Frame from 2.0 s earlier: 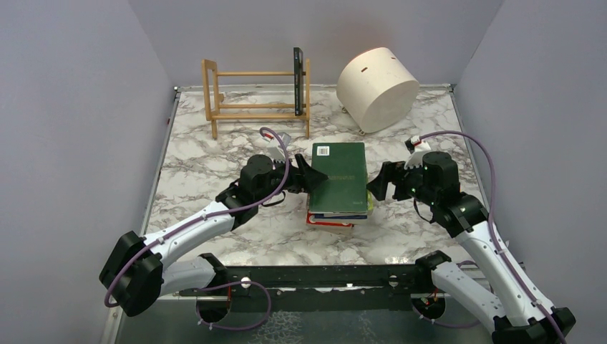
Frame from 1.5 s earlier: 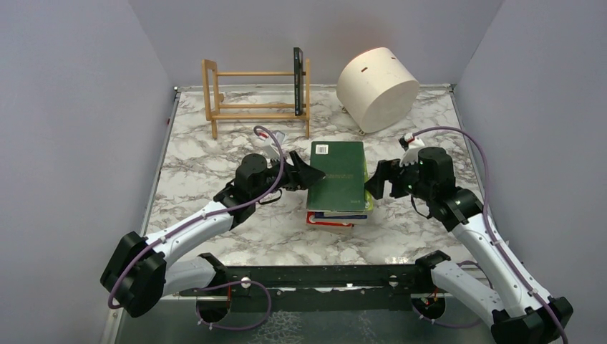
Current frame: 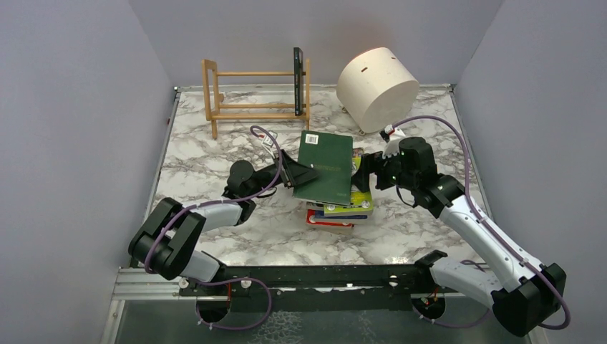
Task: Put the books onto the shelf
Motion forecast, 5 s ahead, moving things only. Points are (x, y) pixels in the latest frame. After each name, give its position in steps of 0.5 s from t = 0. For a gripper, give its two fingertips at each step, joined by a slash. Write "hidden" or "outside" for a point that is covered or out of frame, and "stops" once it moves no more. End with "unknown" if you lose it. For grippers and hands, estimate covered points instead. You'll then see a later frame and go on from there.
dark green book: (324, 167) (302, 138) (279, 109) (256, 80) (257, 80) (271, 75) (291, 77) (295, 79) stops
robot's left gripper: (319, 172)/(321, 171) (321, 172)/(322, 172) (300, 151)/(301, 151) (259, 91)/(262, 91) (257, 90)/(260, 90) (270, 83)/(273, 83) (287, 85)/(290, 85) (292, 89)/(295, 90) (292, 91)/(295, 91) (291, 89)/(300, 89) (292, 91)/(301, 92)
robot's right gripper: (351, 179)/(374, 172) (352, 175)/(375, 168) (362, 167)/(388, 161) stops

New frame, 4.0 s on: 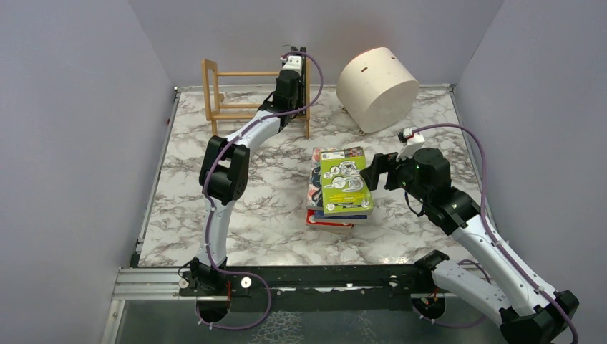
robot's left gripper: (292, 91)/(295, 91) (291, 89)/(300, 89) (292, 91)/(301, 92) (293, 91)/(303, 91) (300, 94)/(310, 95) (308, 93)/(318, 94) (295, 92)/(305, 92) (259, 105)/(270, 103) (239, 113)/(250, 111) (228, 100)/(236, 100) (225, 94)/(232, 95)

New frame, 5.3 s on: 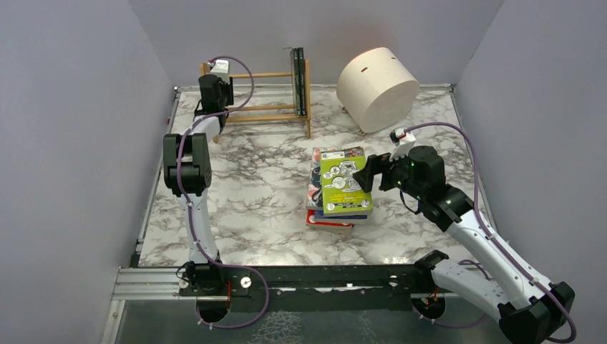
robot's left gripper: (218, 90)/(226, 91) (223, 86)/(233, 86) (262, 77)/(272, 78) (268, 85)/(278, 85) (274, 100)/(283, 100) (277, 111)/(286, 111) (279, 113)/(288, 113) stops

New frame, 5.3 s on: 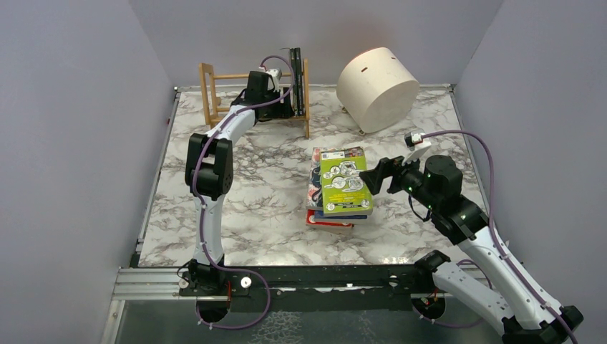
dark green book: (293, 82) (293, 82) (293, 86) (294, 99) (297, 114) (299, 120) stops
wooden book rack: (256, 99) (256, 100) (255, 102) (254, 113) (254, 125) (254, 131) stops
black book: (299, 82) (299, 82) (299, 86) (299, 99) (303, 114) (304, 120) stops
robot's left gripper: (275, 114)/(291, 114) (272, 116)/(291, 116) (271, 118)/(290, 119) (270, 125)/(289, 126) (274, 146)/(293, 149) (273, 148)/(292, 151) (255, 135)/(276, 136) (242, 124)/(265, 121) (205, 140)/(226, 128) (191, 160)/(212, 138) (195, 168)/(216, 147)

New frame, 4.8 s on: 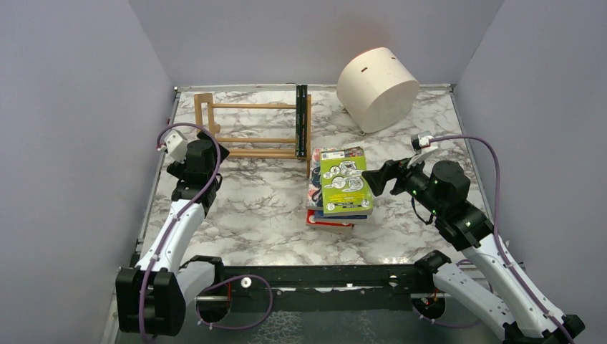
wooden book rack: (254, 131) (254, 131) (255, 128) (258, 123) (263, 119) stops
robot's left gripper: (195, 167)/(215, 145) (196, 168)/(217, 148) (197, 152)/(219, 133) (200, 136)/(222, 120) (200, 136)/(221, 119) (207, 128)/(230, 111) (265, 154)/(292, 150) (288, 170)/(315, 172) (290, 174)/(317, 175) (298, 175)/(323, 175) (301, 183)/(321, 183)
robot's right gripper: (363, 172)/(388, 162) (363, 172)/(387, 163) (362, 172)/(387, 163) (362, 172)/(386, 163) (361, 172)/(386, 163) (364, 170)/(390, 164) (379, 169)/(408, 170) (374, 174)/(403, 175) (369, 176)/(397, 174) (365, 176)/(393, 174) (363, 177)/(390, 174)

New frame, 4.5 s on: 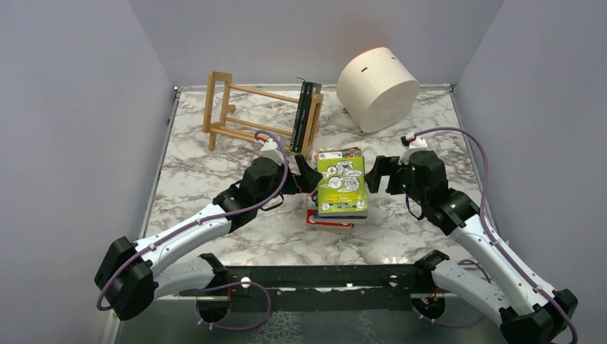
lime green book: (342, 182) (339, 182) (336, 182) (333, 182) (328, 182) (322, 183) (316, 185) (311, 183) (310, 185) stops
robot's left gripper: (297, 175)/(321, 175) (302, 184)/(323, 183) (302, 182)/(317, 180) (306, 183)/(318, 178) (307, 186)/(318, 179) (308, 185)/(318, 178) (308, 185)/(318, 177) (308, 183)/(315, 177) (307, 184)/(311, 180) stops
robot's right gripper: (365, 176)/(393, 174) (363, 177)/(390, 174) (359, 177)/(386, 173) (355, 176)/(381, 171) (351, 176)/(376, 170) (347, 180)/(370, 171) (340, 182)/(362, 171) (334, 184)/(356, 172) (332, 185)/(353, 172) (334, 187)/(356, 175) (336, 186)/(358, 174)

